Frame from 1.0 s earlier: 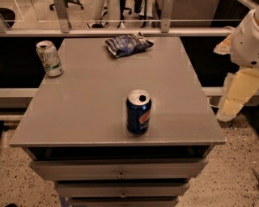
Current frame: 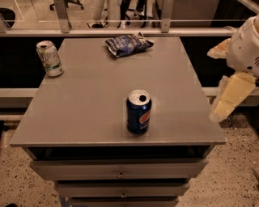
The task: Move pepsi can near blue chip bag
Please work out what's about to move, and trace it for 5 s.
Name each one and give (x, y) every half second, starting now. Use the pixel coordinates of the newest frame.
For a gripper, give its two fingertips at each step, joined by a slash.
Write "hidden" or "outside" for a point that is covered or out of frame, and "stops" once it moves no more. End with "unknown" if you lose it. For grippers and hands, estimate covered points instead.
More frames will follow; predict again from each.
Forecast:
blue pepsi can: (139, 112) (139, 112) (139, 112) (139, 112) (137, 110) (139, 104) (148, 97) (158, 90) (161, 81) (158, 62) (151, 50)
robot gripper: (214, 118)/(209, 54) (182, 124)/(180, 64) (157, 129)/(157, 73) (139, 136)/(142, 83) (129, 128)/(135, 89) (127, 117)/(135, 92) (136, 109)/(145, 86) (146, 101)/(156, 79) (150, 91)/(161, 70) (148, 70)/(157, 54) (140, 55)/(148, 42)

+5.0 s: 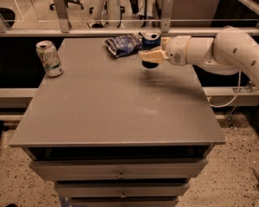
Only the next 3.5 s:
blue pepsi can: (151, 50) (143, 47) (144, 43) (148, 43) (153, 43) stops
robot gripper: (140, 55)/(148, 42) (133, 51)/(141, 40) (134, 48)/(142, 38) (135, 50)/(154, 34) (135, 52)/(165, 31) (146, 54)/(175, 29) (158, 55)/(185, 28) (165, 57)/(192, 27)

